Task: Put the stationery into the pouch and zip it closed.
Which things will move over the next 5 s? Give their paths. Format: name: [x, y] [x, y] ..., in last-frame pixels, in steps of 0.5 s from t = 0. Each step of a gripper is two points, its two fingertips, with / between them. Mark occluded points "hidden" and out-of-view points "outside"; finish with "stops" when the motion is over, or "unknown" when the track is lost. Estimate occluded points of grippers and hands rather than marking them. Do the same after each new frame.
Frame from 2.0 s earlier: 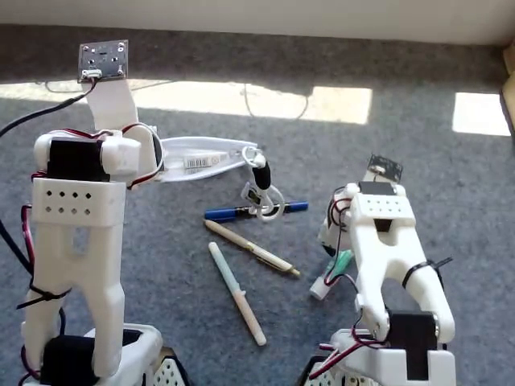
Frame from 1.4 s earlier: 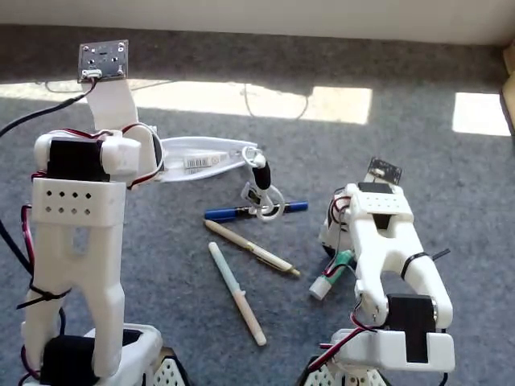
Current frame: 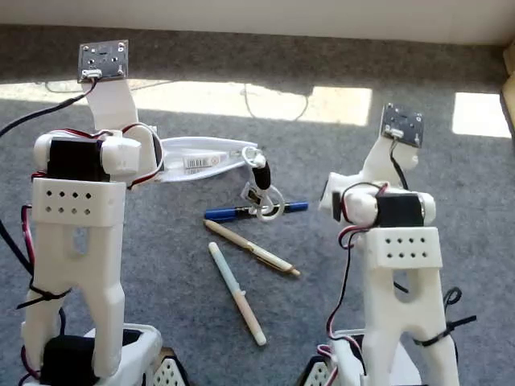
translucent white zipper pouch: [201, 160] [201, 160] [201, 160] [201, 160] [201, 160] [201, 162] [201, 162] [196, 161] [184, 162] [167, 166] [167, 166]
green and white glue stick: hidden [317, 187] [288, 172] [260, 158] [221, 153] [212, 168] [196, 169] [183, 165] [170, 167] [147, 177] [147, 177]
left gripper: [148, 170]/[153, 161] [148, 170]/[153, 161] [148, 170]/[153, 161] [148, 170]/[153, 161] [148, 170]/[153, 161] [148, 170]/[153, 161] [148, 170]/[153, 161] [143, 170]/[148, 161] [131, 173]/[136, 164] [114, 180]/[118, 170] [114, 180]/[118, 170]
right gripper: [331, 199]/[352, 205] [307, 190]/[327, 190] [278, 177]/[300, 173] [250, 163]/[272, 155] [214, 158]/[234, 148] [205, 174]/[225, 163] [205, 180]/[232, 165] [211, 187]/[243, 170] [228, 191]/[260, 177] [260, 179]/[295, 177] [282, 182]/[318, 185]

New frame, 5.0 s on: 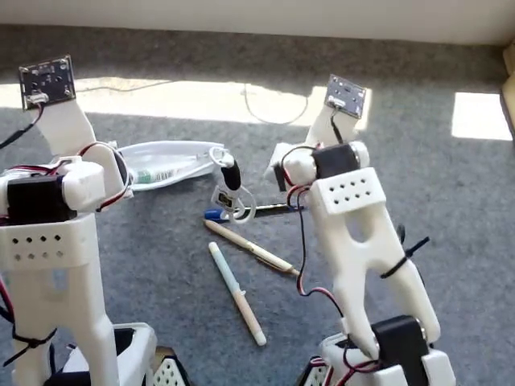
blue and black marker: [256, 211] [256, 211] [256, 211] [256, 212] [255, 217] [256, 221] [265, 216] [270, 195] [274, 172] [281, 164] [287, 160]
beige retractable pen: [252, 248] [252, 248] [252, 248] [252, 248] [255, 253] [257, 256] [260, 258] stops
pastel blue and pink pen: [237, 294] [237, 294] [237, 294] [238, 294] [239, 297] [240, 301] [243, 305] stops
right gripper: [282, 182]/[318, 185] [283, 188]/[318, 192] [285, 194]/[318, 198] [287, 200]/[317, 205] [288, 205]/[309, 213] [290, 205]/[303, 215] [295, 187]/[307, 196] [298, 160]/[309, 168] [301, 134]/[313, 140] [308, 121]/[322, 127] [313, 114]/[328, 117]

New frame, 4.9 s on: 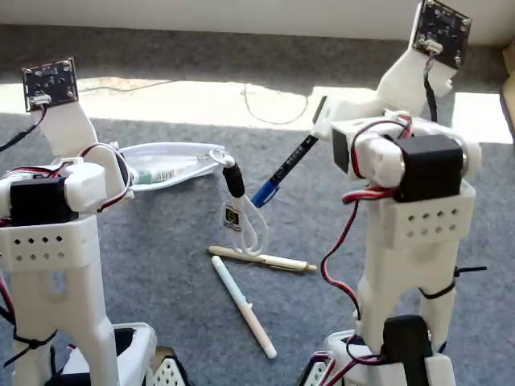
blue and black marker: [291, 162] [271, 151] [251, 139] hidden hidden hidden [148, 177] stops
right gripper: [317, 117]/[332, 121] [295, 104]/[311, 104] [273, 92]/[289, 88] [240, 106]/[255, 99] [203, 127]/[217, 117] [174, 151]/[189, 134] [204, 195]/[234, 166] [265, 209]/[303, 202] [275, 243]/[309, 239] [276, 257]/[306, 255] [277, 245]/[306, 246]

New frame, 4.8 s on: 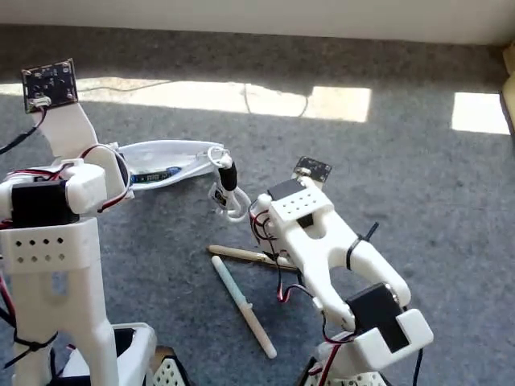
beige retractable pen: [262, 257] [262, 252] [262, 250] [262, 250] [262, 250] [262, 250] [262, 250] [262, 250] [262, 247] stops
right gripper: [275, 258]/[303, 257] [279, 225]/[310, 228] [281, 201]/[315, 206] [283, 197]/[317, 203] [280, 217]/[310, 230] [279, 236]/[306, 250] [281, 244]/[304, 260] [282, 244]/[304, 261] [295, 241]/[313, 259] [301, 239]/[317, 256] [297, 240]/[308, 251]

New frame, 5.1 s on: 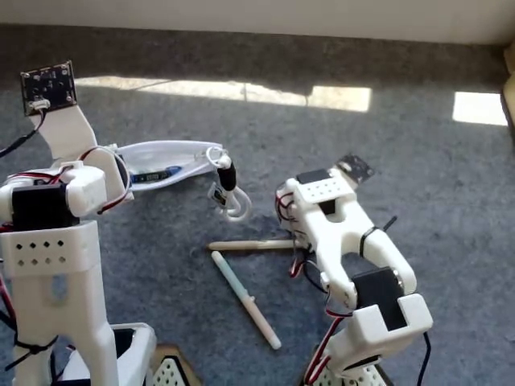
beige retractable pen: [262, 244] [265, 271] [282, 231] [286, 198] [243, 160] [211, 166] [193, 162] [185, 165] [177, 170] [167, 174] [165, 175]
pastel blue and pink pen: [246, 300] [262, 380] stops
left gripper: [114, 183]/[118, 173] [114, 183]/[118, 173] [114, 183]/[118, 173] [119, 181]/[123, 171] [125, 179]/[129, 170] stops
right gripper: [296, 240]/[307, 250] [286, 232]/[298, 238] [298, 193]/[309, 199] [302, 150]/[312, 154] [242, 124]/[253, 120] [191, 136]/[203, 127] [166, 137]/[177, 128] [174, 166]/[193, 143] [203, 201]/[228, 176] [234, 235]/[264, 212] [249, 276]/[278, 255]

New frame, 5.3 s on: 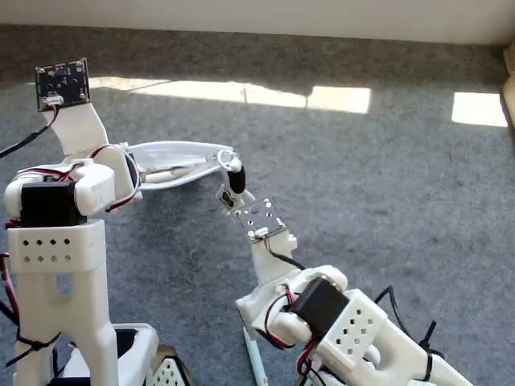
pastel blue and pink pen: [262, 380] hidden [266, 379] [267, 378] [272, 351] [276, 285] [266, 220] [232, 185] [199, 165] [175, 146] [183, 158]
right gripper: [251, 310]/[277, 289] [244, 346]/[267, 324] [246, 350]/[266, 334] [250, 345]/[267, 337] [260, 308]/[275, 304] [264, 246]/[282, 242] [255, 192]/[276, 187] [223, 165]/[247, 156] [186, 149]/[208, 136] [154, 131]/[171, 117] [156, 150]/[167, 135]

